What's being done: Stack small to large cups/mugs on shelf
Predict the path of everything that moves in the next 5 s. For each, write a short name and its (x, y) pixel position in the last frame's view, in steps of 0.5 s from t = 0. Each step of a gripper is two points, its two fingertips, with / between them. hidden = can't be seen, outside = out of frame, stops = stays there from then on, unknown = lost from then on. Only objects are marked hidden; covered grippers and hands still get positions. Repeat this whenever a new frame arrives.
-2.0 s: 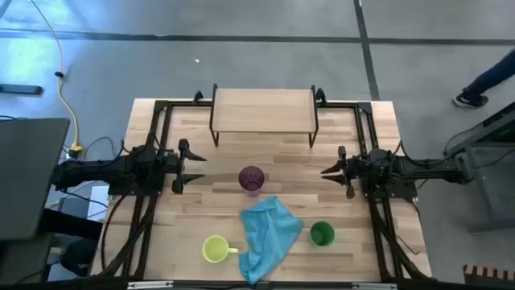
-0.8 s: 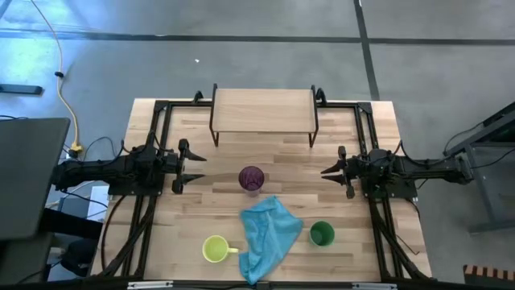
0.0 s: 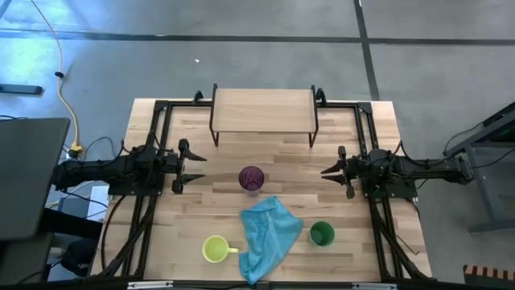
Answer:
robot's left gripper: (207, 161)/(205, 175) (207, 161)/(205, 175) (207, 161)/(205, 175) (207, 161)/(205, 175) (207, 161)/(205, 175) (207, 161)/(205, 175) (206, 164)/(202, 178) (204, 166)/(199, 179) (205, 171)/(199, 184) (206, 166)/(203, 178) (204, 164)/(199, 176)

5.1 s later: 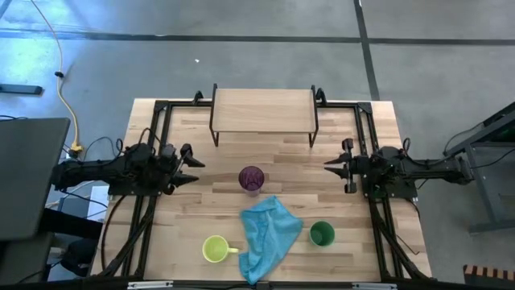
robot's left gripper: (205, 167)/(199, 179) (202, 171)/(191, 179) (214, 173)/(207, 182) (215, 176)/(214, 181) (204, 203)/(201, 211) (201, 227)/(200, 235) (204, 234)/(206, 240) (205, 234)/(208, 240) (206, 237)/(210, 243) (205, 240)/(210, 246) (203, 244)/(208, 250)
robot's right gripper: (324, 167)/(323, 164) (343, 132)/(343, 130) (332, 132)/(332, 129) (324, 144)/(324, 141) (319, 146)/(319, 143) stops

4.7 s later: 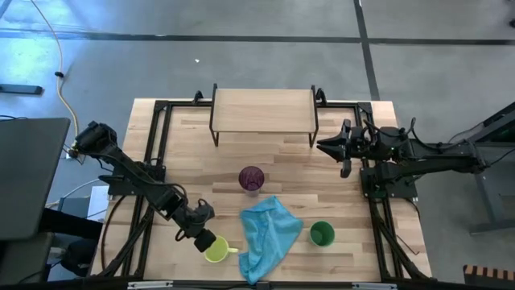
yellow-green mug: (216, 249) (216, 249) (216, 249) (216, 250) (216, 250) (217, 248) (217, 239) (217, 219) (213, 213) (211, 214) (210, 215)
robot's left gripper: (205, 242)/(210, 247) (202, 246)/(208, 251) (201, 246)/(207, 251) (204, 247)/(207, 249) (207, 245)/(208, 245) (206, 242)/(206, 242) (209, 231)/(209, 231) (211, 206)/(211, 206) (207, 198)/(207, 199) (207, 201)/(207, 201) (206, 202)/(206, 203)

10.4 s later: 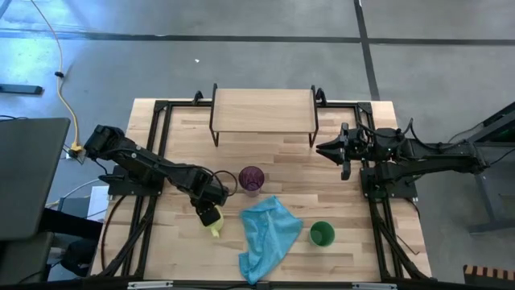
yellow-green mug: (211, 218) (210, 216) (209, 206) (210, 194) (211, 181) (216, 165) (222, 148) (231, 137) (234, 122) (235, 111) (237, 101)
robot's left gripper: (206, 209)/(206, 209) (204, 206)/(204, 206) (207, 197)/(207, 197) (207, 182)/(207, 182) (208, 167)/(208, 168) (211, 151)/(211, 151) (216, 133)/(216, 133) (226, 124)/(226, 124) (227, 111)/(227, 111) (226, 86)/(226, 86) (228, 88)/(228, 88)

